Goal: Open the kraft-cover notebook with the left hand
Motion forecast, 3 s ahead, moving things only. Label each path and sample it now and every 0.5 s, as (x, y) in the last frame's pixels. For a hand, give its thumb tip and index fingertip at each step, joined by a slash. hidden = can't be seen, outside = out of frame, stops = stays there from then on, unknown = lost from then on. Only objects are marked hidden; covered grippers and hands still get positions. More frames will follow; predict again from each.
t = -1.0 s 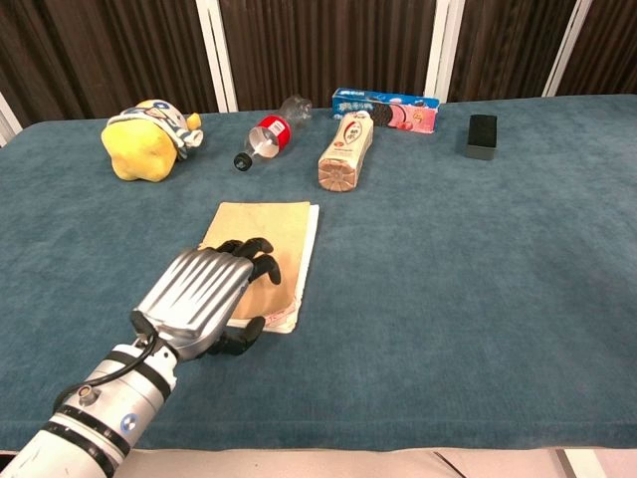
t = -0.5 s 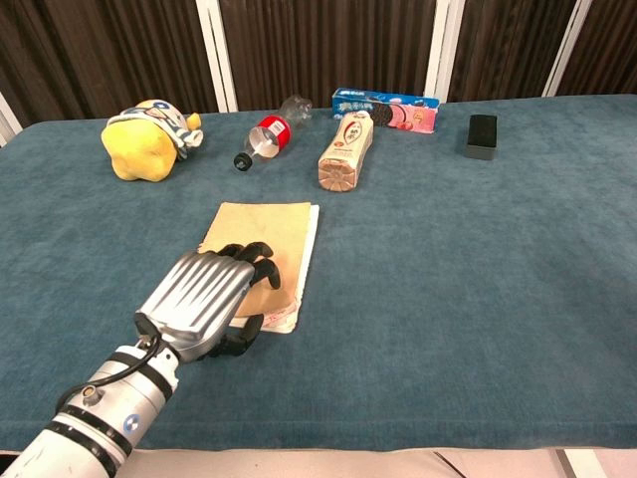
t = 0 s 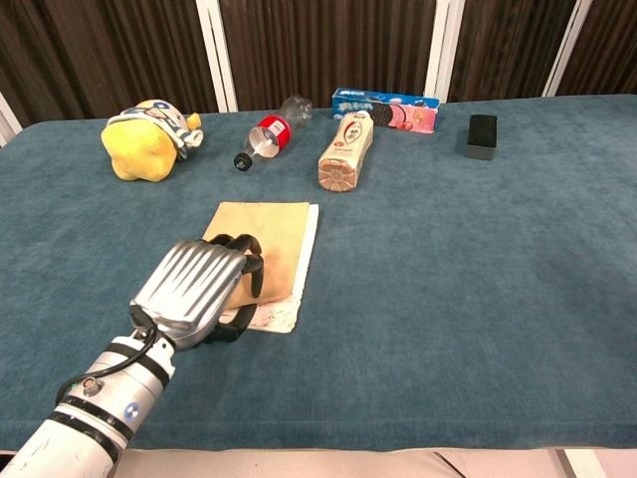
kraft-cover spiral notebook: (250, 262) (243, 258) (220, 246) (195, 235) (172, 234) stops
left robot hand: (252, 307)/(256, 294) (238, 272)/(237, 259) (175, 227)/(163, 193) (112, 220)/(93, 184) (82, 233)/(64, 190) (73, 230)/(58, 150) outside

